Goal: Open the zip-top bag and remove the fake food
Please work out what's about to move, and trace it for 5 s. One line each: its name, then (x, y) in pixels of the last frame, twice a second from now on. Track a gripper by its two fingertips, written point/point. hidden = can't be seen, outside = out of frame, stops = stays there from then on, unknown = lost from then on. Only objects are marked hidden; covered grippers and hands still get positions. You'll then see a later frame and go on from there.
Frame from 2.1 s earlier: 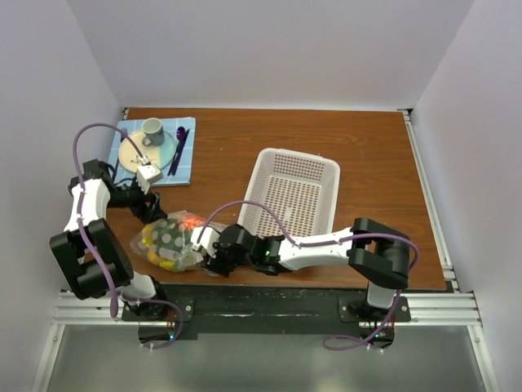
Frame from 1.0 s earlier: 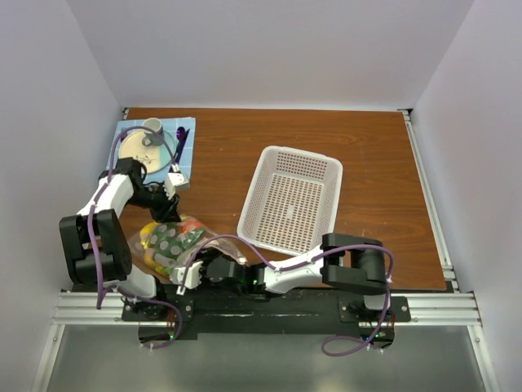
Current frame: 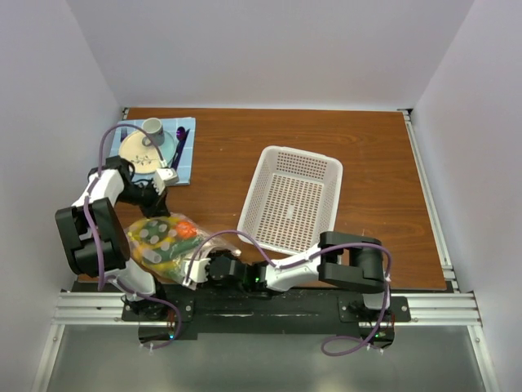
clear polka-dot zip-top bag: (176, 249) (174, 250) (175, 239) (174, 230) (175, 228) (176, 231) (175, 230) stops
white perforated basket: (290, 200) (290, 200) (290, 200) (295, 197) (298, 194) (298, 194) (298, 194) (308, 198) (318, 202) stops
white radish with green leaves: (188, 272) (190, 268) (203, 254) (230, 224) hidden (312, 176) (309, 177) (311, 179) (314, 182) stops
dark green cucumber: (186, 247) (183, 250) (185, 241) (194, 230) (200, 227) (202, 233) stops
long yellow banana: (163, 269) (160, 267) (164, 259) (171, 250) (175, 248) (176, 244) (175, 240) stops
small red-orange pumpkin: (186, 230) (186, 234) (183, 223) (181, 216) (181, 214) (180, 214) (178, 212) (176, 210) stops
round dark green fruit: (155, 234) (157, 235) (152, 229) (151, 224) (152, 224) (150, 221) (145, 219) (143, 220) stops
orange-yellow peach: (144, 253) (144, 252) (143, 249) (145, 248) (148, 249) (146, 246) (144, 241) (142, 242) stops
small yellow banana bunch: (148, 227) (149, 227) (146, 225) (143, 225) (142, 226) (144, 219) (141, 213) (139, 213) stops
robot's left gripper: (171, 214)/(171, 214) (179, 218)/(179, 218) (163, 208)/(163, 208) (156, 206)/(156, 206) (154, 209)/(154, 209) (155, 205)/(155, 205) (146, 193)/(151, 196) (129, 197)/(151, 208) (115, 194)/(138, 203) (119, 200)/(142, 207) (123, 203)/(142, 208)
robot's right gripper: (205, 266)/(208, 251) (198, 267)/(202, 245) (218, 261)/(223, 244) (242, 236)/(251, 221) (282, 190)/(299, 181) (271, 186)/(299, 178) (248, 191)/(273, 181) (271, 199)/(298, 188) (245, 216)/(268, 199) (238, 229)/(260, 210) (235, 231)/(256, 214)

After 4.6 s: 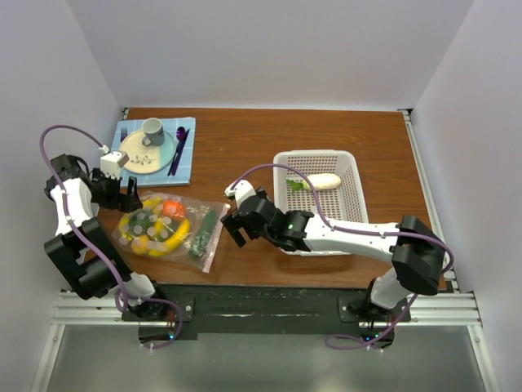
dark green cucumber: (203, 234) (203, 234) (204, 234) (196, 245) (194, 244) (194, 244) (192, 246) (189, 252) (190, 255) (195, 257) (222, 215)
long yellow banana: (173, 239) (173, 239) (174, 239) (171, 247) (173, 248) (173, 248) (171, 250) (169, 255) (168, 256) (172, 258) (174, 253)
yellow lemon: (162, 226) (162, 226) (164, 227) (164, 233) (165, 233) stops
small red-orange pumpkin: (173, 209) (173, 209) (174, 209) (176, 215) (177, 215) (178, 214) (178, 215) (178, 218) (179, 219) (183, 222) (184, 221)
round dark green fruit: (141, 221) (141, 222) (144, 223) (147, 224) (149, 224) (149, 225) (149, 225) (149, 226) (149, 227) (151, 228) (150, 224)
robot's left gripper: (119, 199)/(142, 205) (123, 202)/(142, 208) (130, 202)/(145, 206) (145, 205)/(149, 206) (145, 208)/(146, 209) (145, 209)/(146, 209) (145, 209)/(146, 210) (148, 211)/(150, 211) (150, 210)/(151, 211) (151, 210)/(151, 210) (145, 209)/(145, 209)
robot's right gripper: (234, 231)/(257, 212) (236, 231)/(257, 214) (233, 237)/(251, 222) (209, 237)/(228, 220) (203, 243)/(221, 224) (218, 239)/(218, 239) (200, 252)/(206, 238) (189, 265)/(191, 237) (197, 272)/(195, 244) (202, 267)/(201, 254) (218, 259)/(219, 247)

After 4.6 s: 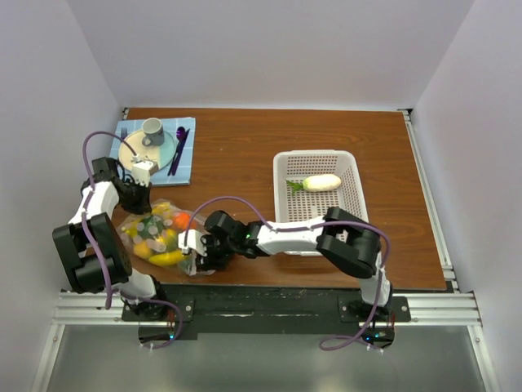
clear polka-dot zip-top bag: (167, 238) (169, 234) (171, 231) (173, 233) (171, 232) (169, 231) (167, 231) (167, 232) (168, 235) (171, 228) (171, 222)
dark green cucumber: (195, 257) (226, 208) (259, 163) (303, 209) (308, 216) stops
long yellow banana: (172, 258) (174, 253) (176, 248) (179, 249) (179, 248) (179, 248) (178, 249) (173, 253) (177, 255) (196, 245) (220, 231)
yellow lemon: (169, 238) (168, 235) (166, 232) (169, 234) (169, 233) (169, 233) (169, 233) (168, 235) (171, 236) (188, 230) (207, 217)
small red-orange pumpkin: (184, 222) (184, 220) (184, 219) (186, 218) (184, 216) (184, 215) (184, 214) (184, 216) (187, 217) (187, 211) (186, 207)
round dark green fruit: (151, 228) (150, 223) (149, 218) (151, 221) (150, 221) (150, 221) (150, 221) (150, 222) (155, 222) (164, 225) (169, 221)
orange-yellow peach: (143, 249) (143, 244) (143, 240) (145, 243) (144, 244) (144, 244) (144, 244) (143, 244) (141, 243) (145, 241) (147, 239)
small yellow banana bunch: (144, 221) (144, 214) (145, 208) (146, 212) stops
robot's left gripper: (150, 210)/(150, 210) (143, 208)/(143, 208) (146, 197)/(146, 197) (148, 204)/(148, 204) (145, 208)/(145, 208) (145, 209)/(145, 209) (146, 209)/(146, 209) (147, 209)/(147, 209) (152, 210)/(152, 210) (147, 209)/(147, 209) (145, 208)/(145, 208)
robot's right gripper: (205, 267)/(204, 255) (221, 257)/(223, 244) (259, 164)/(271, 156) (277, 188)/(304, 178) (220, 242)/(234, 223) (210, 248)/(220, 231) (196, 255)/(204, 236) (186, 259)/(191, 238) (182, 265)/(185, 248) (203, 254)/(205, 249) (224, 240)/(228, 234)

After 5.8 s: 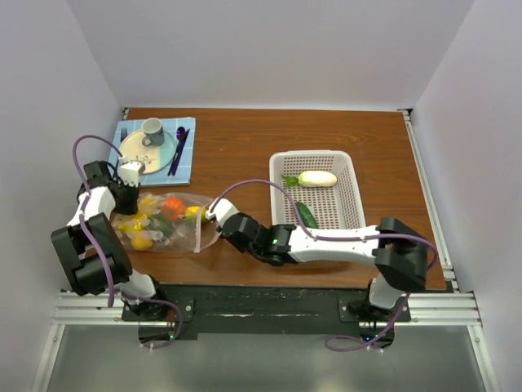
clear polka-dot zip-top bag: (166, 222) (175, 228) (180, 229) (180, 229) (175, 229) (176, 229) (178, 229) (179, 229) (180, 226) (191, 228) (192, 224)
dark green cucumber: (308, 218) (312, 230) (318, 231) (328, 221) (324, 217) (314, 216) (311, 216) (311, 216) (311, 216) hidden (331, 220)
long yellow banana: (226, 224) (284, 180) (292, 200) (291, 213) stops
yellow lemon: (195, 214) (204, 223) (206, 240) (206, 249) (205, 248) (201, 248) (202, 243) (204, 242) (227, 221) hidden (316, 204)
small red-orange pumpkin: (173, 208) (184, 210) (192, 220) (195, 225) (193, 227) (189, 226) (193, 223) (196, 221) (197, 222) (206, 230) (211, 228)
round dark green fruit: (161, 226) (169, 226) (175, 223) (177, 221) (176, 221) (172, 221) (176, 223) (177, 223) (178, 220) (189, 218) (194, 217)
orange-yellow peach: (142, 240) (148, 239) (157, 239) (161, 240) (160, 242) (158, 242) (160, 242) (162, 242) (164, 236) (173, 232) (186, 237)
small yellow banana bunch: (139, 216) (148, 212) (153, 213) (156, 214) (156, 213) (154, 211) (158, 211) (160, 212) (159, 209) (173, 205) (174, 206)
robot's left gripper: (136, 210)/(136, 210) (145, 201)/(145, 201) (154, 194)/(154, 194) (141, 193)/(163, 199) (131, 201)/(151, 206) (143, 209)/(145, 210) (150, 212)/(151, 213) (152, 213)/(152, 213) (151, 210)/(151, 210) (165, 201)/(165, 201) (161, 189)/(161, 189)
robot's right gripper: (233, 233)/(238, 228) (279, 186)/(285, 184) (284, 199)/(303, 193) (249, 211)/(269, 198) (221, 250)/(236, 230) (208, 266)/(220, 244) (199, 254)/(212, 232) (199, 255)/(211, 237) (218, 240)/(233, 221) (283, 195)/(306, 190) (276, 204)/(305, 194)

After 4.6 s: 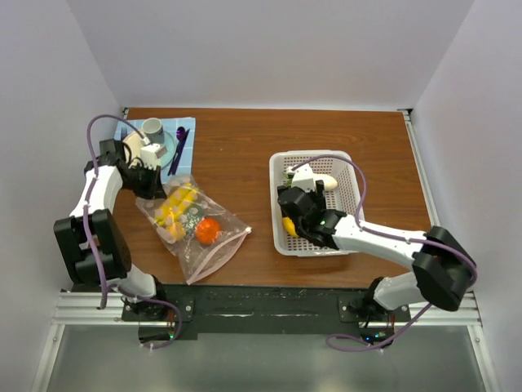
clear polka-dot zip-top bag: (193, 228) (192, 223) (188, 225) (186, 221) (186, 221) (188, 223) (193, 225) (197, 226) (192, 226) (187, 224) (184, 223)
yellow lemon: hidden (316, 204) (317, 204) (317, 204) (317, 204) (317, 204) hidden (325, 198) stops
small red-orange pumpkin: (207, 231) (211, 227) (211, 226) (210, 222) (211, 221) (228, 221) (283, 209) hidden (304, 209) stops
round dark green fruit: (191, 217) (194, 216) (193, 216) (194, 213) (195, 214) (199, 215) (202, 216) (205, 217) (205, 218) (202, 220) hidden
orange-yellow peach: (175, 232) (188, 238) (192, 244) (197, 241) (192, 238) stops
robot's left gripper: (166, 196)/(166, 196) (160, 196)/(160, 196) (156, 208)/(156, 208) (161, 211)/(161, 211) (165, 220)/(165, 220) (166, 221)/(166, 221) (166, 220)/(166, 220) (167, 214)/(167, 214) (168, 215)/(168, 215) (170, 221)/(170, 221) (172, 224)/(172, 224)
robot's right gripper: (289, 199)/(313, 195) (261, 213)/(288, 199) (232, 252)/(244, 237) (210, 240)/(228, 218) (200, 235)/(218, 213) (218, 238)/(233, 221) (276, 188)/(301, 184) (263, 204)/(291, 192) (234, 243)/(247, 228) (198, 237)/(217, 216) (192, 224)/(212, 205)

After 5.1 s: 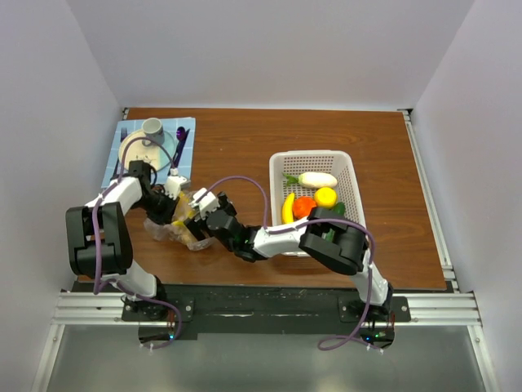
clear polka-dot zip-top bag: (183, 222) (188, 225) (194, 228) (198, 225) (198, 220) (196, 220) (195, 228) stops
round dark green fruit: hidden (205, 216) (210, 216) (214, 215) (218, 220) (219, 222) (215, 224) (213, 225) hidden hidden (217, 224)
orange-yellow peach: (190, 237) (192, 239) (195, 243) (199, 243) (202, 241) (201, 245) (200, 249) (197, 252) (196, 249) stops
small yellow banana bunch: (182, 212) (185, 214) (186, 215) (190, 211) (196, 208) (195, 210) (192, 217) stops
robot's left gripper: (174, 227)/(174, 227) (174, 228)/(174, 228) (174, 230)/(174, 230) (175, 206)/(175, 206) (178, 199)/(178, 199) (180, 199)/(180, 199) (168, 223)/(168, 223) (171, 224)/(171, 224) stops
robot's right gripper: (194, 221)/(216, 204) (206, 224)/(220, 212) (229, 233)/(244, 221) (222, 237)/(228, 231) (218, 243)/(233, 228) (223, 245)/(238, 230) (224, 247)/(238, 232) (213, 245)/(229, 228) (202, 237)/(222, 217) (201, 226)/(222, 208) (214, 225)/(227, 213)

